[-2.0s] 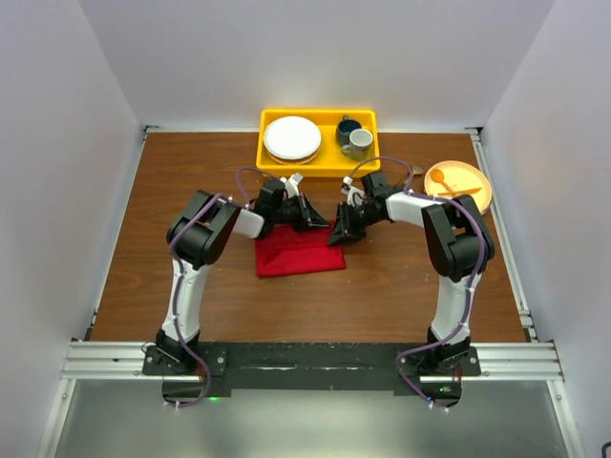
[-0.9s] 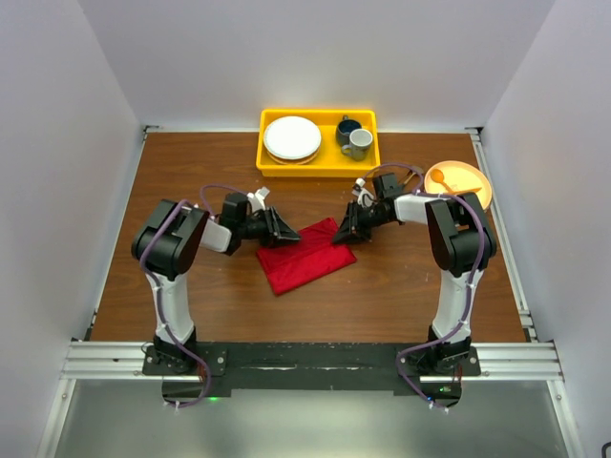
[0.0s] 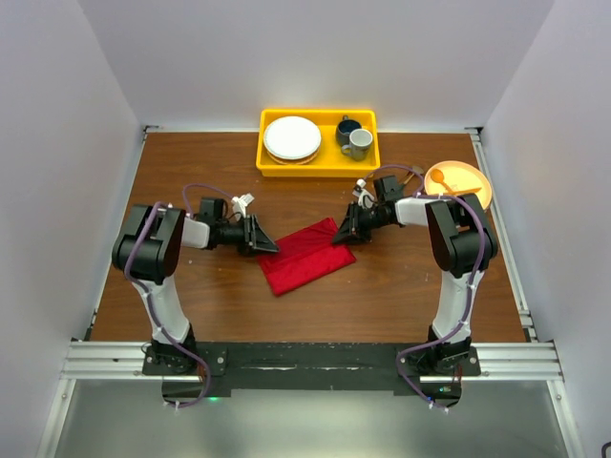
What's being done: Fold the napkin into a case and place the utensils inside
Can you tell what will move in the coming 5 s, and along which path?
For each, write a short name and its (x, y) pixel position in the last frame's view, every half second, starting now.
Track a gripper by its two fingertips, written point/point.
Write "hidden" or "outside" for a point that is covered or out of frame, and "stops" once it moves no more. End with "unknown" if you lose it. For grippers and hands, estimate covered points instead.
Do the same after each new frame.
red cloth napkin: (305, 256) (303, 257) (303, 259) (303, 259) (301, 259) (299, 258) (297, 256) (296, 255) (298, 247) (297, 240) (299, 245)
robot's left gripper: (275, 251)/(278, 249) (278, 218)/(282, 218) (304, 249)/(306, 249) (303, 249)/(304, 250) (302, 249)/(303, 250) (286, 245)/(292, 252) (293, 273)/(292, 288) (297, 272)/(297, 272) (305, 243)/(305, 243) (301, 242)/(301, 242) (302, 249)/(302, 249)
robot's right gripper: (333, 242)/(335, 244) (334, 253)/(336, 254) (335, 255)/(336, 256) (329, 228)/(331, 230) (327, 233)/(329, 234) (330, 240)/(332, 241) (330, 241)/(331, 242) (330, 241)/(332, 242) (331, 241)/(332, 241) (331, 241)/(333, 241) (327, 232)/(339, 231)

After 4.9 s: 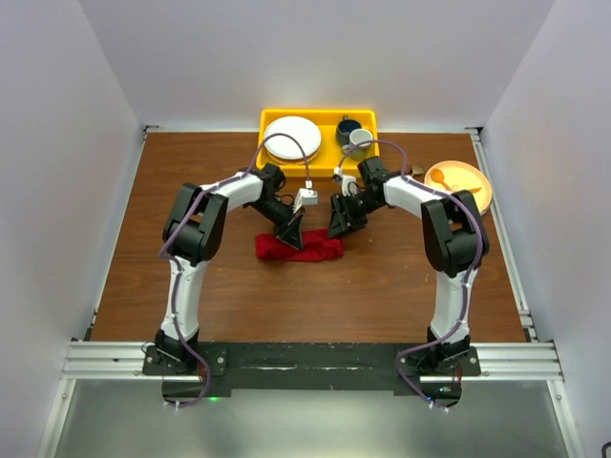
red cloth napkin: (299, 245) (298, 246) (297, 247) (296, 247) (294, 247) (292, 244) (292, 246) (294, 253) (299, 270) (300, 275) (300, 275)
robot's left gripper: (302, 248)/(302, 248) (301, 249)/(301, 249) (299, 249)/(299, 249) (299, 249)/(299, 249) (298, 248)/(298, 248) (288, 237)/(289, 239) (262, 215)/(268, 233) (287, 225)/(287, 243) (292, 252)/(292, 271) (313, 259)/(315, 277) (322, 260)/(324, 269)
robot's right gripper: (329, 236)/(337, 235) (328, 227)/(338, 218) (318, 243)/(319, 224) (322, 250)/(321, 235) (318, 239)/(318, 239) (317, 245)/(317, 244) (317, 248)/(318, 248) (320, 252)/(320, 252) (327, 274)/(327, 274) (325, 269)/(325, 269) (324, 270)/(324, 269)

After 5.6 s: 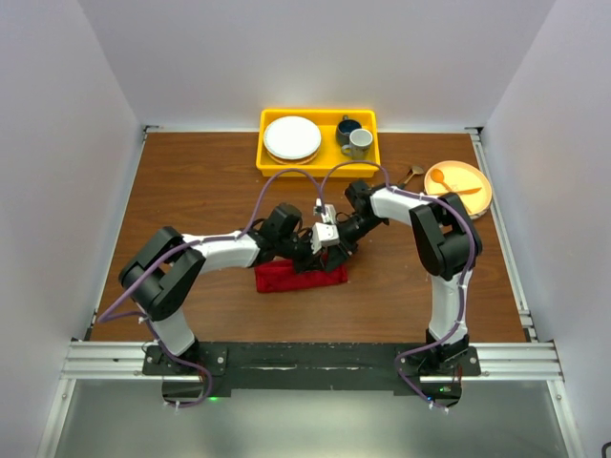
red cloth napkin: (301, 275) (297, 275) (293, 278) (290, 281) stops
robot's left gripper: (324, 268)/(324, 268) (320, 269)/(320, 269) (316, 276)/(316, 276) (312, 279)/(312, 279) (310, 275)/(310, 275) (305, 284)/(305, 284) stops
robot's right gripper: (326, 270)/(327, 269) (326, 248)/(327, 247) (325, 250)/(326, 250) (323, 267)/(324, 267) (323, 272)/(324, 272) (324, 272)/(324, 272) (322, 266)/(322, 265) (317, 265)/(319, 263) (315, 272)/(319, 268) (319, 270)/(319, 270) (319, 268)/(319, 268)

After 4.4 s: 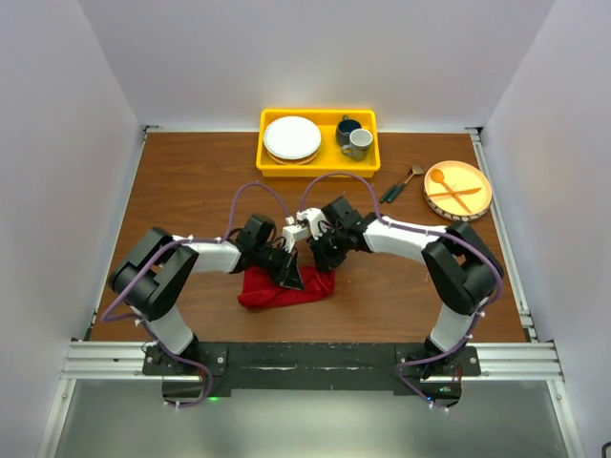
red cloth napkin: (285, 286) (286, 283) (286, 279) (287, 277) (288, 277) (288, 277) (289, 277) (290, 277) (290, 276) (291, 274) (292, 271)
robot's left gripper: (302, 286)/(302, 286) (303, 284)/(303, 284) (304, 279)/(304, 279) (305, 278)/(305, 278) (305, 278)/(305, 278) (305, 278)/(305, 278) (305, 278)/(305, 278) (306, 278)/(306, 278) (309, 276)/(309, 276) (314, 266)/(314, 266) (312, 269)/(312, 269)

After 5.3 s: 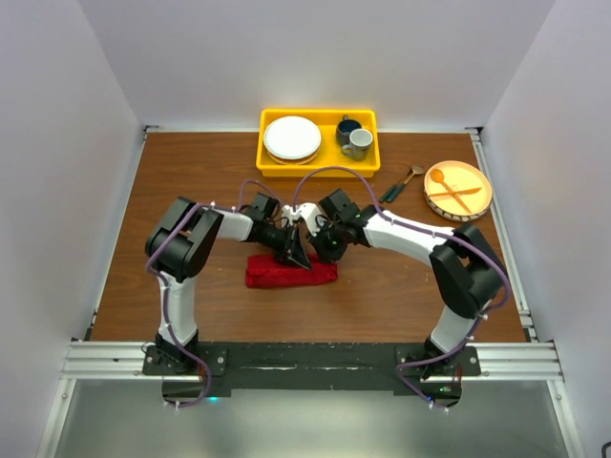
robot's left gripper: (310, 267)/(310, 267) (316, 257)/(316, 257) (313, 259)/(313, 259) (312, 259)/(312, 259) (312, 259)/(312, 259) (312, 259)/(312, 259) (312, 259)/(312, 259) (308, 256)/(311, 254) (286, 254)/(292, 251) (286, 258)/(286, 258) (289, 246)/(289, 246)
robot's right gripper: (320, 261)/(320, 261) (321, 261)/(321, 261) (320, 255)/(320, 255) (317, 256)/(324, 246) (322, 255)/(327, 245) (320, 259)/(327, 243) (320, 260)/(324, 249) (320, 254)/(322, 250) stops

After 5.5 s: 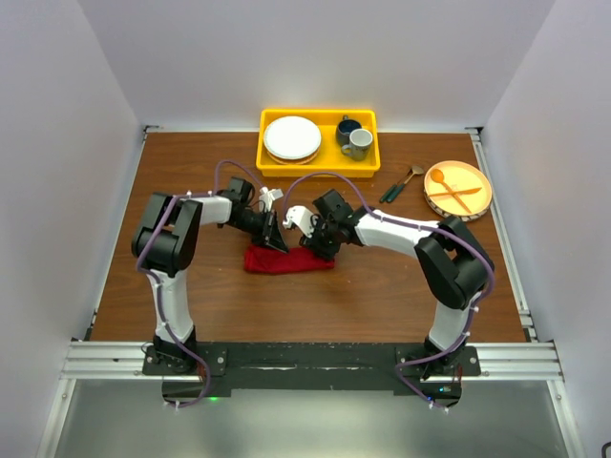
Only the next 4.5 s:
robot's left gripper: (287, 251)/(287, 251) (288, 252)/(288, 252) (288, 252)/(288, 252) (287, 252)/(287, 252) (287, 252)/(287, 252) (287, 252)/(287, 252) (287, 252)/(287, 252) (259, 222)/(264, 221) (277, 252)/(277, 252) (276, 259)/(276, 259)
robot's right gripper: (318, 255)/(322, 245) (320, 250)/(323, 240) (323, 259)/(326, 249) (325, 247)/(325, 247) (323, 251)/(324, 247) (307, 243)/(308, 241) (304, 262)/(305, 261) (301, 260)/(302, 259) (300, 260)/(301, 259) (302, 256)/(308, 250)

